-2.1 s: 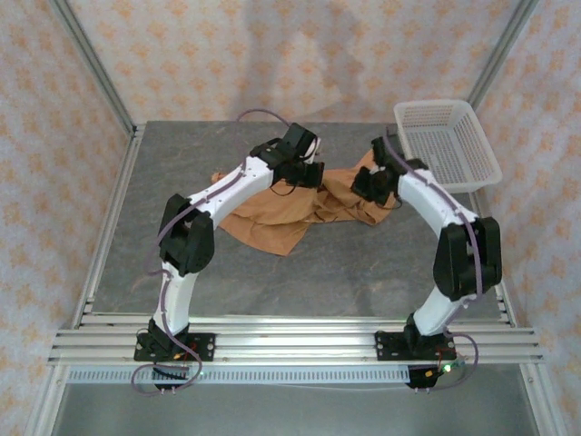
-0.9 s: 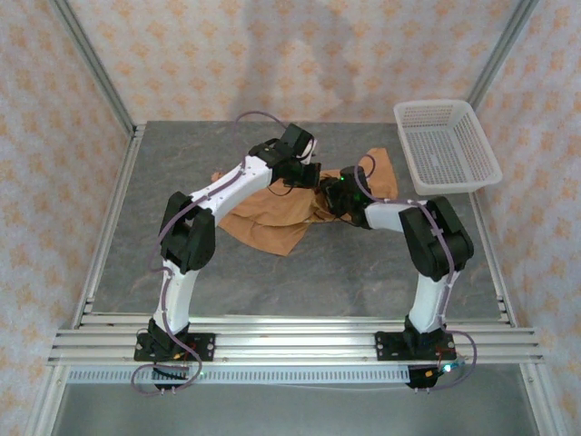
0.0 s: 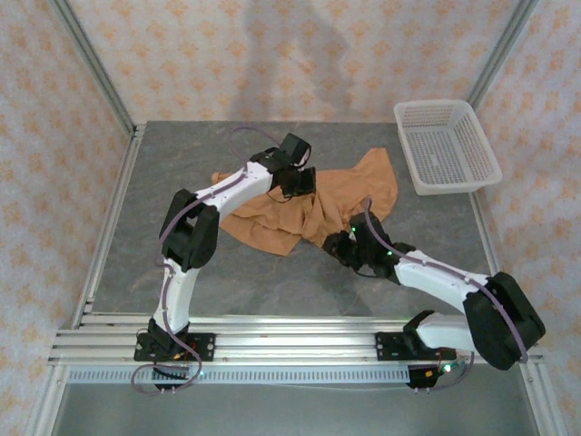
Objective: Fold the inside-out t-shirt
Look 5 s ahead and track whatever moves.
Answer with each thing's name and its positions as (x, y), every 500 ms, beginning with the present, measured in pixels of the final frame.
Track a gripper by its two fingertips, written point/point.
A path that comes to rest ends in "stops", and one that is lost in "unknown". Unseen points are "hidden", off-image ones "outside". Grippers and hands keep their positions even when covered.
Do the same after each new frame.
orange t-shirt: (303, 204) (303, 204) (303, 204) (302, 203) (296, 195) (300, 201) (301, 203) stops
robot's left gripper: (311, 188)/(312, 188) (288, 199)/(301, 196) (303, 236)/(316, 234) (313, 222)/(314, 222) (275, 163)/(278, 162) (279, 196)/(280, 196) (280, 194)/(281, 194) (277, 193)/(278, 193) (264, 179)/(275, 178) (289, 200)/(299, 199) (291, 201)/(301, 200)
robot's right gripper: (323, 244)/(329, 248) (332, 218)/(338, 224) (331, 223)/(340, 231) (330, 230)/(336, 235) (355, 228)/(355, 228) (321, 210)/(332, 223) (302, 216)/(305, 226) (342, 202)/(342, 202) (379, 209)/(381, 212) (367, 204)/(380, 216) (348, 208)/(348, 208)

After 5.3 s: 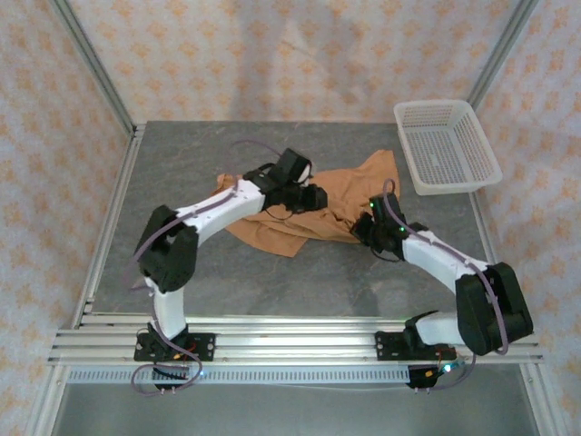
orange t-shirt: (304, 206) (306, 207) (312, 209) (312, 209) (312, 209) (316, 211) stops
robot's left gripper: (317, 206)/(325, 204) (330, 227)/(341, 225) (322, 216)/(336, 214) (327, 216)/(339, 214) (335, 217)/(335, 217) (339, 199)/(340, 199) (341, 200)/(341, 200) (340, 201)/(340, 200) (341, 198)/(341, 198) (341, 200)/(341, 200) (327, 197)/(327, 197)
robot's right gripper: (356, 230)/(356, 230) (355, 239)/(355, 239) (364, 246)/(364, 246) (364, 246)/(364, 246) (364, 246)/(364, 246) (371, 241)/(372, 241) (364, 228)/(364, 228) (352, 222)/(352, 222) (350, 212)/(359, 220) (350, 224)/(351, 225) (356, 193)/(356, 193)

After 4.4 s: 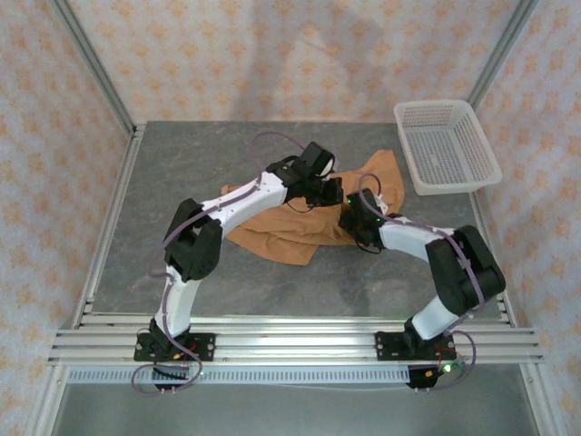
orange t-shirt: (318, 212) (317, 212) (317, 213) (317, 213) (312, 213) (308, 213) (305, 212) stops
robot's left gripper: (341, 199)/(341, 199) (330, 196)/(331, 196) (325, 200)/(326, 200) (339, 214)/(351, 212) (334, 212)/(345, 210) (307, 227)/(317, 224) (299, 223)/(308, 220) (300, 221)/(308, 219) (280, 208)/(288, 204) (221, 201)/(228, 196) (210, 202)/(222, 196)
robot's right gripper: (348, 221)/(356, 227) (353, 198)/(353, 198) (376, 220)/(376, 220) (375, 226)/(379, 232) (366, 220)/(375, 228) (365, 230)/(371, 234) (375, 178)/(375, 178) (385, 180)/(388, 182) (338, 206)/(345, 211) (305, 207)/(317, 211) (310, 206)/(310, 206)

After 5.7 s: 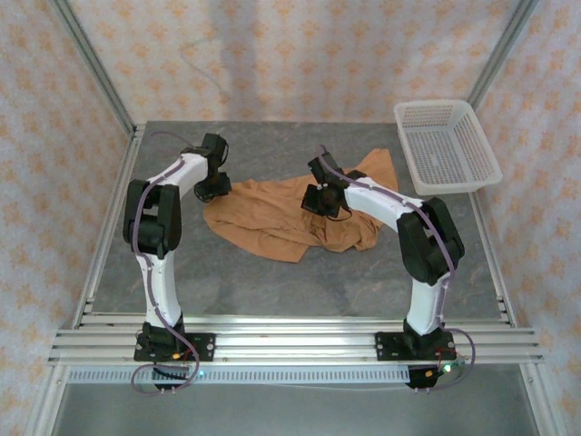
orange t-shirt: (301, 212) (301, 212) (301, 211) (289, 157) (284, 158) (299, 197) (308, 213) stops
robot's left gripper: (213, 196)/(220, 194) (212, 191)/(219, 189) (213, 181)/(214, 181) (160, 98)/(160, 98) (141, 90)/(141, 89) (220, 173)/(220, 173) (244, 179)/(248, 176) (234, 183)/(241, 179) (237, 202)/(245, 198) (240, 199)/(243, 198) (242, 194)/(243, 194)
robot's right gripper: (310, 208)/(310, 208) (309, 209)/(309, 209) (319, 195)/(319, 195) (392, 79)/(392, 79) (422, 87)/(422, 87) (426, 161)/(426, 161) (414, 166)/(414, 166) (408, 167)/(408, 167) (402, 167)/(402, 167) stops

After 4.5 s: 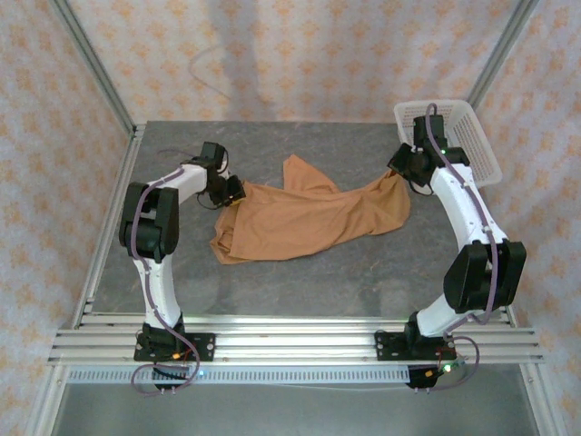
orange t-shirt: (309, 213) (309, 213) (301, 188) (292, 151) (300, 136) (292, 189) (293, 211) (297, 225) (285, 207) (280, 194) (280, 194)
robot's left gripper: (240, 199)/(243, 198) (242, 194)/(243, 194) (224, 134)/(224, 134) (155, 72)/(155, 72) (91, 51)/(91, 51) (144, 74)/(144, 74) (199, 138)/(213, 126) (227, 197)/(245, 186) (206, 197)/(222, 182) (201, 186)/(216, 176) (269, 251)/(278, 249)
robot's right gripper: (400, 167)/(400, 167) (399, 167)/(399, 167) (406, 135)/(406, 135) (431, 62)/(431, 62) (494, 52)/(494, 52) (433, 39)/(433, 39) (356, 107)/(367, 118) (348, 176)/(364, 186) (352, 165)/(367, 174) (346, 165)/(361, 173) (341, 203)/(351, 209)

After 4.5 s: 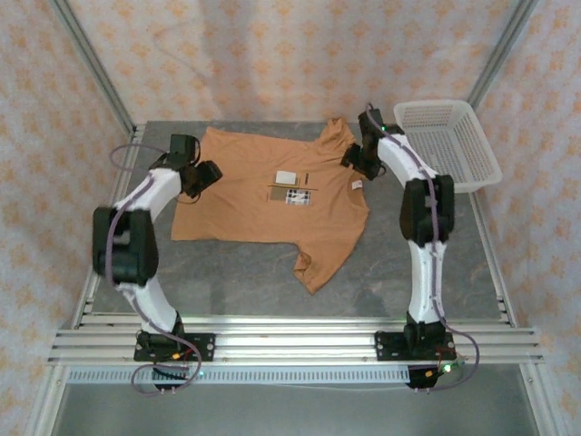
robot's left gripper: (202, 186)/(216, 176) (270, 252)/(279, 250) (291, 269)/(300, 268) (296, 266)/(300, 266) (287, 269)/(287, 269) (272, 287)/(280, 286) (240, 223)/(247, 220) (212, 211)/(217, 207) (200, 212)/(203, 208) stops
robot's right gripper: (346, 166)/(361, 174) (341, 203)/(351, 209) (336, 200)/(346, 206) (334, 197)/(345, 203) (335, 195)/(345, 200) (336, 195)/(346, 200) (337, 197)/(350, 203) (321, 232)/(324, 233) (335, 258)/(338, 259) (339, 252)/(352, 255) (321, 266)/(321, 266)

